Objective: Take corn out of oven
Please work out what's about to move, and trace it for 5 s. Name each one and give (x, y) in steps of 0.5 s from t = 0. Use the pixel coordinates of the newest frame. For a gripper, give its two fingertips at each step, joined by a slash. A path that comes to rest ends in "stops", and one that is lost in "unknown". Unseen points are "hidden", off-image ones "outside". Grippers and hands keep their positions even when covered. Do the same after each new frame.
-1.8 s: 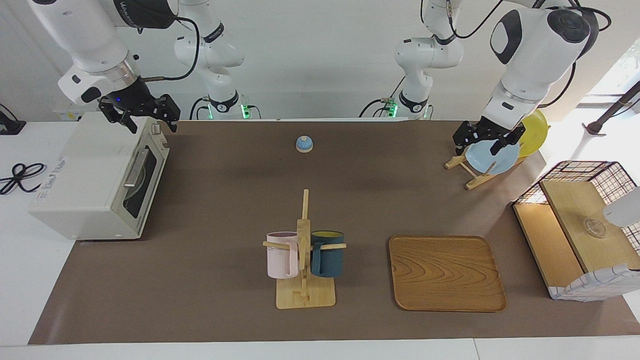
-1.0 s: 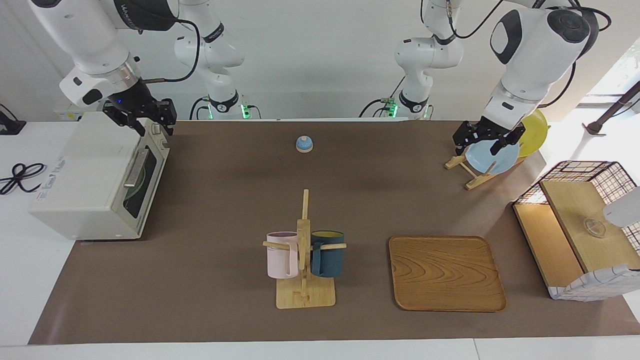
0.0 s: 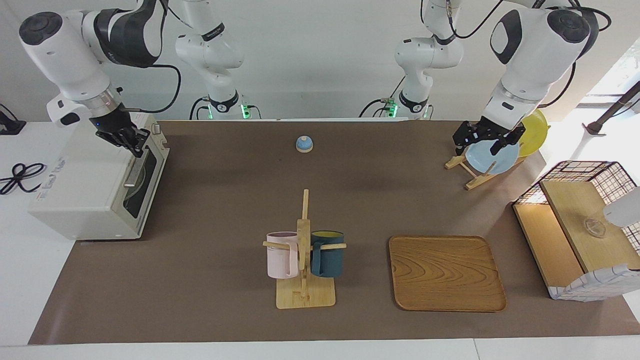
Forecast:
oven door: (143, 184) (143, 184) (143, 184) (143, 184) (144, 184) (157, 187) (169, 192) (174, 195) stops
yellow corn cob: hidden hidden hidden hidden (125, 181) (129, 181) (138, 182) (144, 182) stops
robot's right gripper: (139, 155)/(139, 155) (133, 160)/(133, 160) (133, 167)/(133, 167) (134, 168)/(134, 168) (142, 169)/(142, 169) (167, 177)/(168, 177) (197, 197)/(197, 197) (203, 204)/(203, 204) (203, 204)/(204, 204) (191, 192)/(212, 191) (163, 184)/(187, 185)

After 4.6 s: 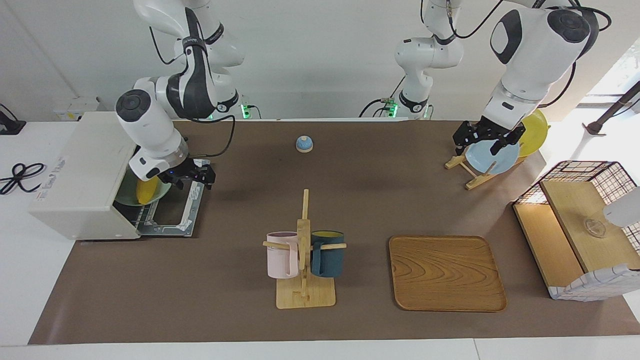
pale green plate: (140, 183) (140, 183) (140, 183) (148, 186) (175, 188) (244, 182) (292, 187) (304, 190) stops
yellow corn cob: (145, 183) (145, 183) (145, 183) (152, 185) (175, 187) (237, 185) (284, 187) (297, 189) stops
robot's left gripper: (460, 153)/(493, 153) (460, 153)/(492, 153) (460, 153)/(492, 153) (460, 153)/(493, 153) (460, 153)/(493, 153) (460, 153)/(493, 153) (460, 153)/(493, 153) (461, 154)/(493, 153) (447, 158)/(479, 158) (377, 168)/(408, 169) (312, 178)/(340, 180)
robot's right gripper: (183, 188)/(208, 188) (166, 185)/(186, 186) (166, 184)/(182, 185) (169, 185)/(173, 186) (203, 180)/(204, 180) (271, 177)/(272, 177) (324, 189)/(324, 189) (327, 190)/(338, 191) (288, 194)/(293, 195) (229, 200)/(229, 200) (212, 204)/(212, 204)

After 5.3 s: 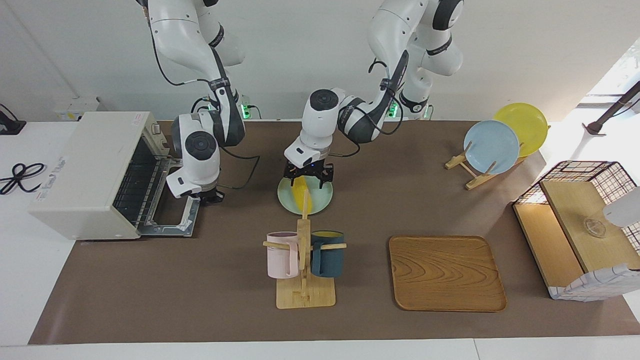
oven door: (175, 196) (168, 193) (146, 185) stops
yellow corn cob: (300, 190) (300, 190) (300, 190) (302, 192) (334, 193) (426, 211) (464, 244) (452, 271) stops
robot's left gripper: (293, 186)/(319, 188) (286, 185)/(312, 188) (287, 188)/(312, 191) (292, 191)/(306, 192) (316, 190)/(331, 190) (415, 208)/(431, 208) (456, 241)/(473, 240) (441, 272)/(456, 271) (438, 271)/(465, 271) (459, 242)/(491, 240) (481, 172)/(515, 169)
robot's right gripper: (204, 203)/(204, 203) (195, 195)/(195, 196) (146, 173)/(146, 173) (136, 170)/(137, 170) (154, 153)/(158, 153) (152, 145)/(183, 144) (150, 144)/(186, 143) (154, 143)/(189, 142) stops

